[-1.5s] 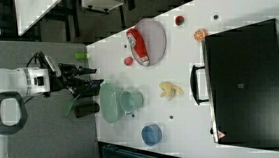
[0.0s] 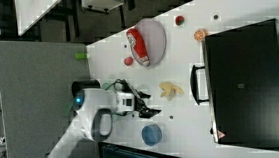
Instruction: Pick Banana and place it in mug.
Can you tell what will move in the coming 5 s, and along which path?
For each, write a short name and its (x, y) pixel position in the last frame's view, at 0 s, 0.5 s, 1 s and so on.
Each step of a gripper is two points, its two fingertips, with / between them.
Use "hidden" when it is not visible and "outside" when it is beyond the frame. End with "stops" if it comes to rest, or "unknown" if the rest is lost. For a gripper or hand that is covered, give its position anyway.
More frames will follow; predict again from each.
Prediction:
yellow peeled toy banana: (170, 89) (170, 89) (170, 89) (170, 89) (167, 88) (137, 91) (113, 95) (97, 100) (103, 102) (115, 103) (127, 103)
black robot gripper: (151, 96)/(161, 111) (156, 85)/(167, 97) (162, 86)/(173, 96) (166, 87)/(176, 94) (163, 86)/(172, 92) (133, 90)/(142, 96) (109, 95)/(118, 100) (94, 101)/(102, 106) (101, 101)/(108, 108) (112, 100)/(119, 108) (124, 99)/(131, 109)

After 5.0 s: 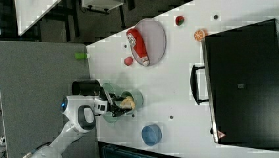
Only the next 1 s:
black robot gripper: (125, 99)/(132, 109) (111, 97)/(118, 111) (100, 96)/(107, 113)

